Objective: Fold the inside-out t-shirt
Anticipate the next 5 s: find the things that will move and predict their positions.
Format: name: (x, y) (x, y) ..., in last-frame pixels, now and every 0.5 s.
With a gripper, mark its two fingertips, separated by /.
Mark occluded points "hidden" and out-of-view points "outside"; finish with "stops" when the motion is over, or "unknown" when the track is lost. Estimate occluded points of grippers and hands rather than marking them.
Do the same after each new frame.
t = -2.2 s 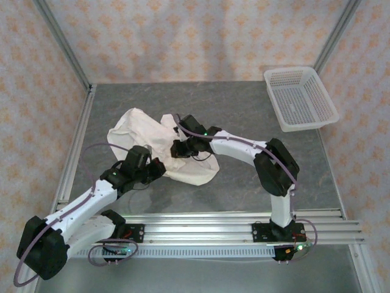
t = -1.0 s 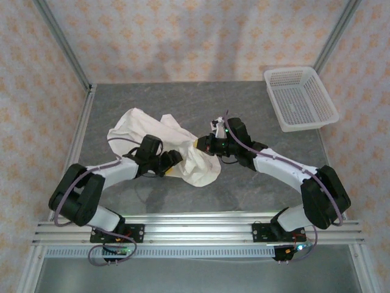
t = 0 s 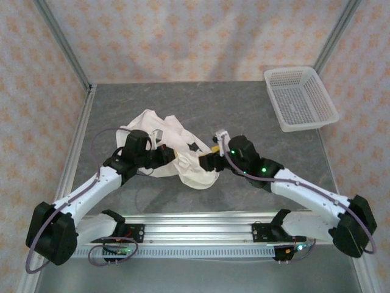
white t-shirt: (167, 150) (167, 150) (171, 153) stops
robot's left gripper: (177, 155)/(177, 155) (173, 156)/(173, 156) (160, 157)/(169, 154) (158, 152)/(169, 153) (182, 154)/(184, 154) (181, 137)/(181, 137) (179, 147)/(179, 147) (166, 146)/(168, 146) (167, 143)/(167, 142) (168, 143)/(168, 143) (165, 145)/(165, 145)
robot's right gripper: (200, 157)/(212, 150) (184, 159)/(184, 159) (184, 151)/(184, 151) (188, 144)/(188, 144) (188, 143)/(188, 143) (207, 150)/(213, 149) (188, 149)/(196, 140) (187, 147)/(187, 147) (202, 181)/(206, 176) (177, 143)/(186, 132) (180, 153)/(180, 153)

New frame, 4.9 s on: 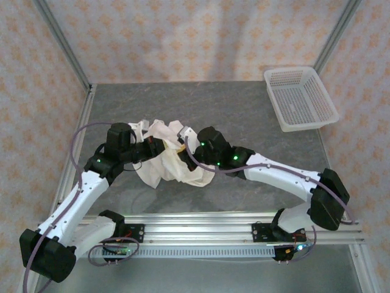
robot's left gripper: (166, 145)/(166, 145) (159, 147)/(166, 145) (159, 161)/(167, 162) (162, 159)/(174, 162) (169, 149)/(171, 149) (178, 157)/(185, 158) (176, 153)/(184, 155) (183, 141)/(183, 141) (164, 140)/(164, 140) (155, 159)/(156, 159) (150, 150)/(159, 149)
robot's right gripper: (178, 152)/(178, 152) (183, 153)/(183, 153) (182, 154)/(182, 154) (180, 152)/(180, 152) (191, 148)/(191, 148) (198, 157)/(198, 157) (194, 154)/(194, 154) (200, 155)/(203, 154) (202, 160)/(204, 159) (194, 158)/(200, 155) (194, 159)/(201, 156)

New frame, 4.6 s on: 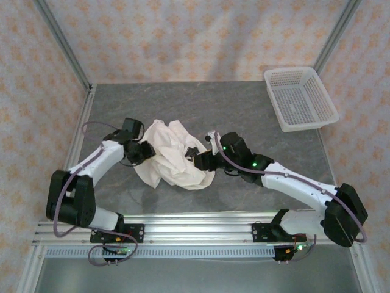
robot's left gripper: (148, 158)/(153, 155) (160, 159)/(168, 158) (173, 167)/(184, 167) (181, 161)/(181, 161) (164, 152)/(175, 151) (139, 148)/(156, 146) (142, 157)/(163, 160) (152, 155)/(169, 159) (163, 155)/(171, 158) (164, 155)/(177, 162) (168, 155)/(168, 155)
robot's right gripper: (194, 159)/(200, 156) (195, 158)/(202, 155) (200, 158)/(208, 155) (201, 158)/(209, 155) (188, 164)/(195, 163) (177, 168)/(181, 169) (172, 151)/(172, 151) (174, 150)/(174, 150) stops

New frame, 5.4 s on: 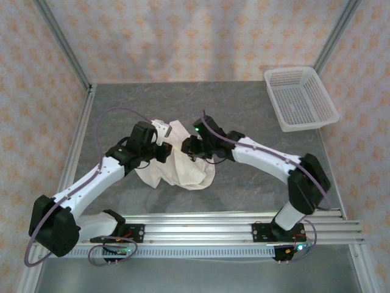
robot's left gripper: (171, 147)/(171, 147) (170, 146)/(170, 146) (163, 156)/(163, 156) (150, 150)/(158, 148) (145, 152)/(154, 150) (144, 155)/(153, 153) (144, 156)/(153, 154) (144, 156)/(154, 154) (167, 166)/(178, 172) (180, 162)/(180, 162) (179, 159)/(179, 159)
robot's right gripper: (184, 149)/(191, 151) (171, 164)/(183, 159) (186, 177)/(186, 177) (197, 185)/(200, 181) (174, 162)/(179, 159) (171, 169)/(179, 164) (174, 168)/(175, 167) (184, 160)/(184, 160) (186, 157)/(186, 157) (183, 158)/(183, 158) (182, 163)/(190, 159)

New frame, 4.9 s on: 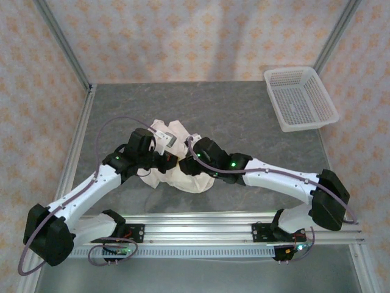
white t-shirt: (173, 157) (173, 157) (173, 157) (175, 158) (179, 158) (186, 151) (196, 131) (201, 137) (204, 143) stops
robot's left gripper: (179, 159)/(179, 159) (177, 159)/(177, 159) (176, 160)/(176, 160) (141, 144)/(159, 141) (137, 146)/(153, 140) (138, 134)/(138, 134) (116, 99)/(116, 99) (129, 147)/(129, 147) (140, 110)/(140, 110) (129, 111)/(136, 107) (141, 128)/(146, 125)
robot's right gripper: (182, 162)/(189, 158) (178, 161)/(189, 156) (179, 161)/(179, 161) (207, 152)/(207, 152) (228, 158)/(228, 158) (257, 143)/(257, 143) (266, 106)/(266, 106) (272, 151)/(272, 151) (267, 111)/(267, 111) (254, 105)/(254, 105) (252, 106)/(252, 106)

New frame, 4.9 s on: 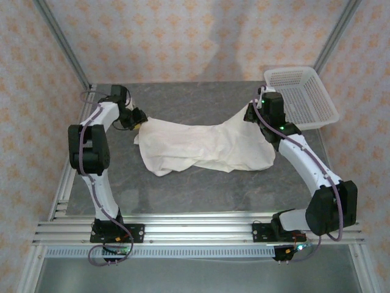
white t-shirt: (205, 143) (205, 143) (205, 143) (205, 143) (200, 119) (205, 85) (204, 113) (205, 116) (200, 124) (190, 141) (189, 150)
robot's left gripper: (140, 125)/(145, 122) (138, 129)/(144, 126) (141, 126)/(144, 125) (144, 125)/(145, 124) (124, 74)/(124, 74) (35, 49)/(35, 49) (45, 49)/(45, 49) (12, 68)/(12, 68) (35, 56)/(35, 56) (103, 70)/(105, 69) (107, 77)/(116, 70)
robot's right gripper: (252, 106)/(252, 106) (251, 107)/(251, 107) (250, 107)/(250, 107) (250, 108)/(250, 108) (270, 76)/(270, 76) (359, 38)/(359, 38) (354, 19)/(354, 19) (370, 47)/(370, 47) (345, 27)/(345, 27) (241, 47)/(243, 47) (237, 51)/(249, 53)

